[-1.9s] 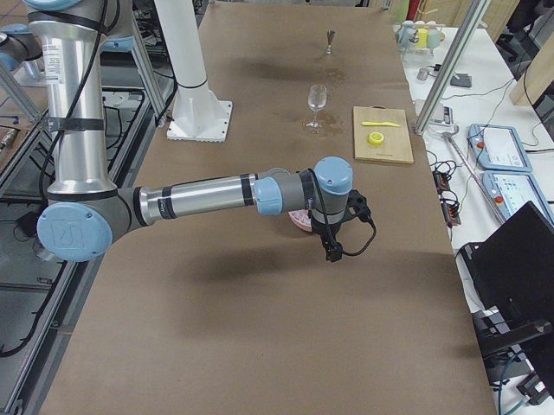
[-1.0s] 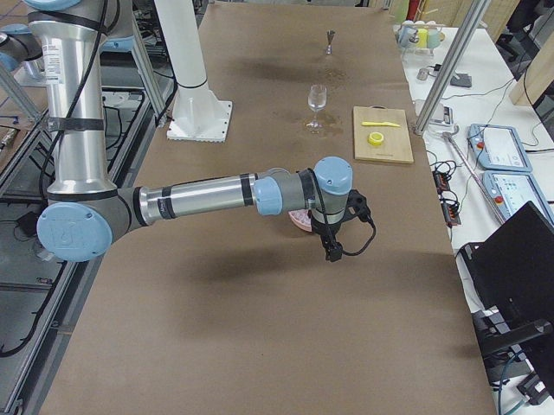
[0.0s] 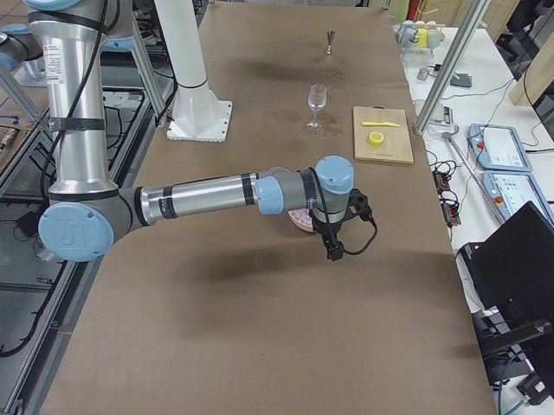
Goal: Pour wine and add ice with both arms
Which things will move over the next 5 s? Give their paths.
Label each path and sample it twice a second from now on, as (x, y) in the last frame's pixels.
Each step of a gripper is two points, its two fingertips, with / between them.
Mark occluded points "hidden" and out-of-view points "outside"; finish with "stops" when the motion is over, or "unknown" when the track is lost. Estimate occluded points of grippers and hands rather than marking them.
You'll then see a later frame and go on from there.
robot's left gripper: outside/(312, 3) outside/(312, 4) (319, 3)/(316, 9) (323, 14)/(321, 20) (325, 21)/(321, 26) (326, 25)/(322, 31) (325, 27)/(321, 33) (327, 31)/(322, 38) (326, 35)/(322, 42) (326, 39)/(324, 47) (331, 44)/(329, 51)

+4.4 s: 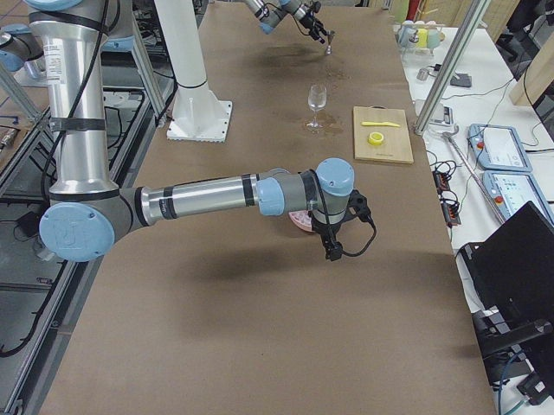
steel jigger: (330, 42) (330, 42) (331, 42) (333, 40) (336, 38) (335, 41) (329, 51) (323, 61) (319, 66) (317, 68) (315, 70)
robot's left gripper: (326, 39)/(323, 46) (331, 43)/(328, 51) (332, 45)/(329, 52) (333, 49)/(332, 51) (338, 47)/(337, 49) (337, 44)/(336, 46) (327, 65)/(325, 67) (324, 73)/(322, 77) (325, 77)/(322, 81) (323, 76)/(320, 81) (319, 78)/(316, 82)
robot's right gripper: (316, 231)/(329, 257) (316, 231)/(329, 257) (316, 231)/(329, 257) (316, 230)/(329, 255) (317, 230)/(332, 255) (322, 229)/(339, 253) (326, 223)/(341, 247) stops

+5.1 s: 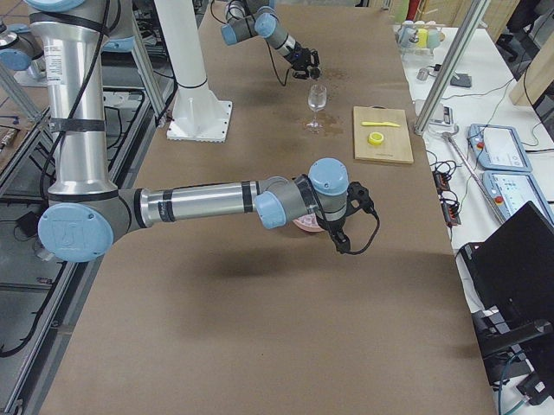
steel jigger: (314, 70) (314, 72) (316, 72) (319, 71) (321, 71) (322, 62) (323, 53) (323, 47) (323, 42) stops
robot's left gripper: (319, 78)/(316, 82) (320, 79)/(316, 83) (323, 77)/(319, 80) (326, 75)/(322, 78) (329, 74)/(325, 76) (331, 64)/(327, 67) (328, 57)/(326, 61) (328, 57)/(327, 60) (326, 52)/(324, 54) (325, 46)/(324, 48) (325, 46)/(323, 48)

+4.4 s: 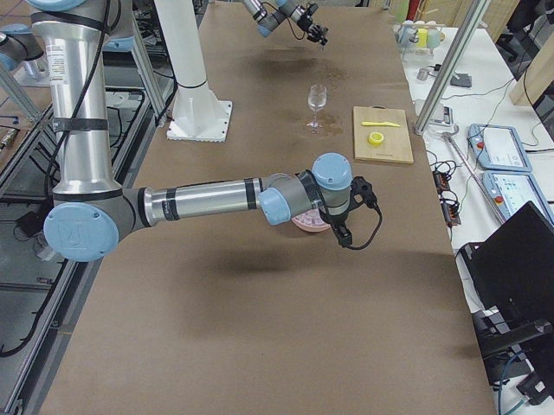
robot's left gripper: (325, 46)/(324, 48) (325, 46)/(323, 48) (325, 45)/(322, 49) (325, 39)/(320, 47) (323, 26)/(318, 33) (319, 11)/(316, 15) (305, 9)/(302, 14) (297, 10)/(293, 17) stops
robot's right gripper: (328, 218)/(342, 242) (328, 217)/(341, 241) (327, 217)/(341, 242) (327, 217)/(341, 242) (327, 216)/(341, 241) (326, 215)/(340, 239) (328, 206)/(340, 230) (325, 190)/(333, 214) (313, 188)/(318, 209) (307, 191)/(313, 210) (309, 193)/(315, 210)

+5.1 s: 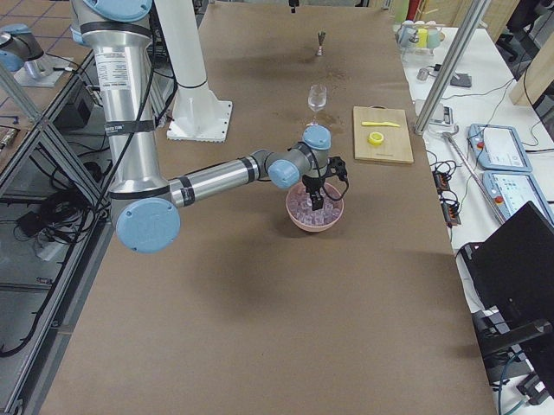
clear ice cube: (317, 208) (323, 192) (329, 175) (330, 135) (328, 86) (325, 87) (322, 87) (320, 92) (318, 98) (317, 104) (317, 104)
robot's left gripper: (296, 11)/(292, 17) (296, 11)/(292, 17) (296, 10)/(293, 16) (296, 11)/(292, 16) (296, 11)/(293, 17) (297, 11)/(293, 17) (297, 11)/(293, 17) (297, 11)/(293, 17) (298, 7)/(295, 13) (300, 3)/(297, 8) (310, 4)/(307, 11)
robot's right gripper: (309, 194)/(315, 210) (311, 201)/(313, 207) (319, 183)/(321, 188) (334, 122)/(334, 127) (328, 84)/(328, 88) (324, 79)/(323, 83) (324, 79)/(323, 85) (326, 78)/(324, 94) (332, 117)/(333, 137) (324, 186)/(331, 210) (318, 232)/(329, 259)

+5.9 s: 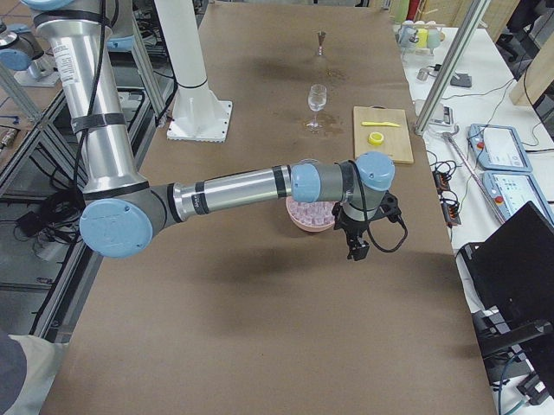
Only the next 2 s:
robot's right gripper: (337, 230)/(351, 257) (336, 226)/(349, 252) (335, 222)/(348, 248) (336, 219)/(349, 244) (334, 218)/(349, 243)

